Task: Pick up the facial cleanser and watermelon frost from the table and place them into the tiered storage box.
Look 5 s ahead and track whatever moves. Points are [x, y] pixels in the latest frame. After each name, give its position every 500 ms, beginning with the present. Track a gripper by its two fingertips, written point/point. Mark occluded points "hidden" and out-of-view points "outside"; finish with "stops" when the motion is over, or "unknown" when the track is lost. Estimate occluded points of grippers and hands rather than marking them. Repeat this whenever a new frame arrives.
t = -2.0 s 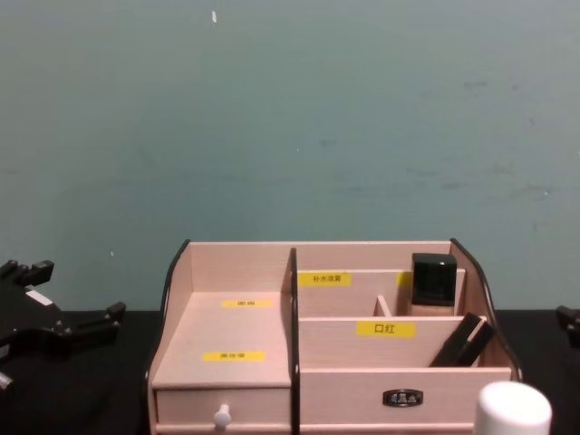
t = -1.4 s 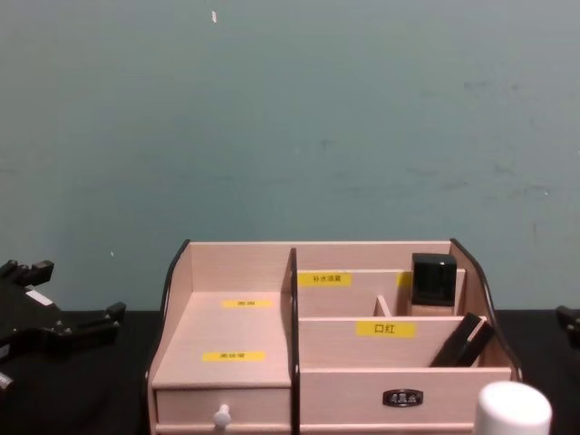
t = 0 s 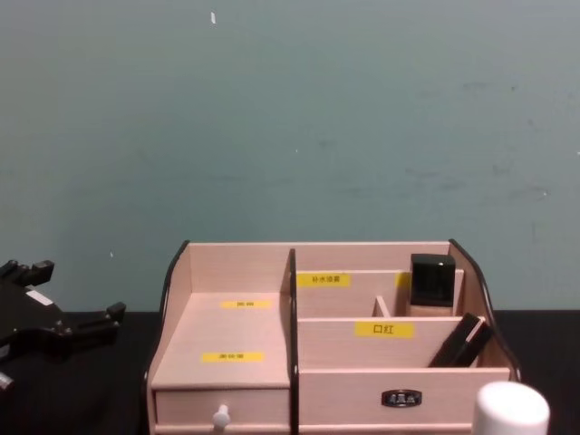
white spray bottle: [512, 415] [512, 415] [512, 415] [512, 415] [512, 415] [512, 415] [512, 415] [512, 415] [512, 415] [505, 402] [454, 299]
robot's right gripper: outside outside [550, 390]/outside [537, 417]/[569, 352] outside/[546, 396] outside outside outside outside outside [424, 317]/[451, 286]

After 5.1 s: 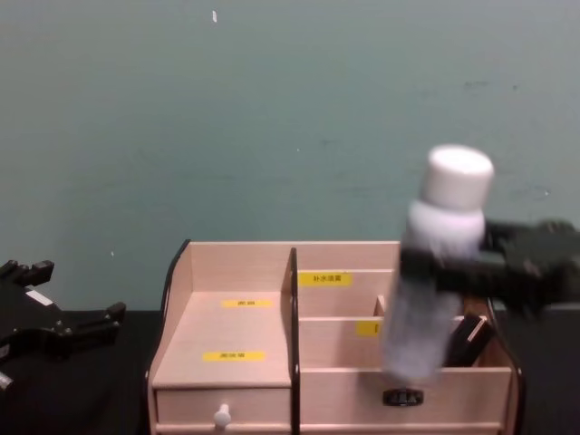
white spray bottle: [436, 264] [385, 193] [361, 210] [354, 222] [353, 239] [343, 256] [345, 275] stops
robot's right gripper: [407, 254]/[435, 230] [361, 184]/[391, 170] [325, 208]/[355, 192] [331, 214]/[360, 198] [329, 231]/[357, 216] [319, 248]/[347, 233] [314, 249]/[355, 226] [371, 155]/[417, 127] [357, 222]/[398, 187] outside/[359, 372] outside/[367, 433]

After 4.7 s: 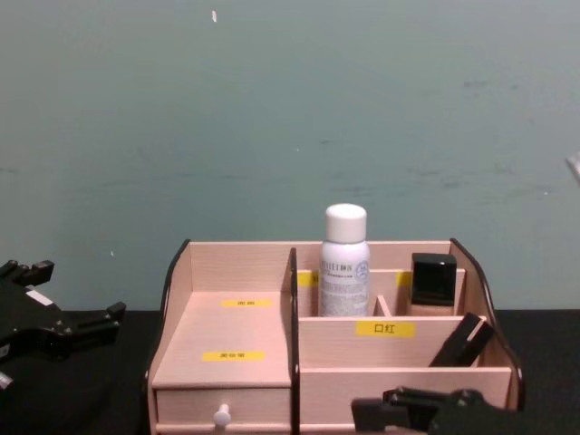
cream jar with blue lid: hidden hidden hidden hidden hidden hidden hidden hidden hidden [327, 428] [300, 365]
robot's right gripper: outside/[357, 410] outside outside outside outside outside outside outside outside outside/[314, 425] [248, 364]/[282, 318]

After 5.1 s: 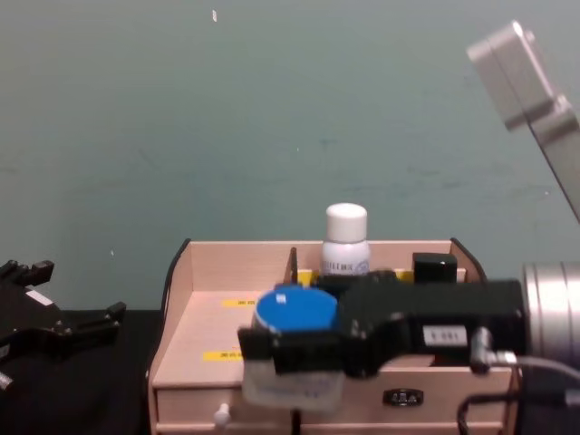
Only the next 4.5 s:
cream jar with blue lid: [294, 349] [270, 333] [246, 316] [236, 315] [236, 322] [235, 325] stops
robot's right gripper: [245, 340]/[279, 297] [232, 286]/[266, 253] [195, 296]/[230, 262] [193, 307]/[228, 274] [192, 313]/[230, 279] [194, 294]/[242, 251] [264, 151]/[318, 120] [487, 135]/[551, 113] [518, 241]/outside [522, 235]/outside

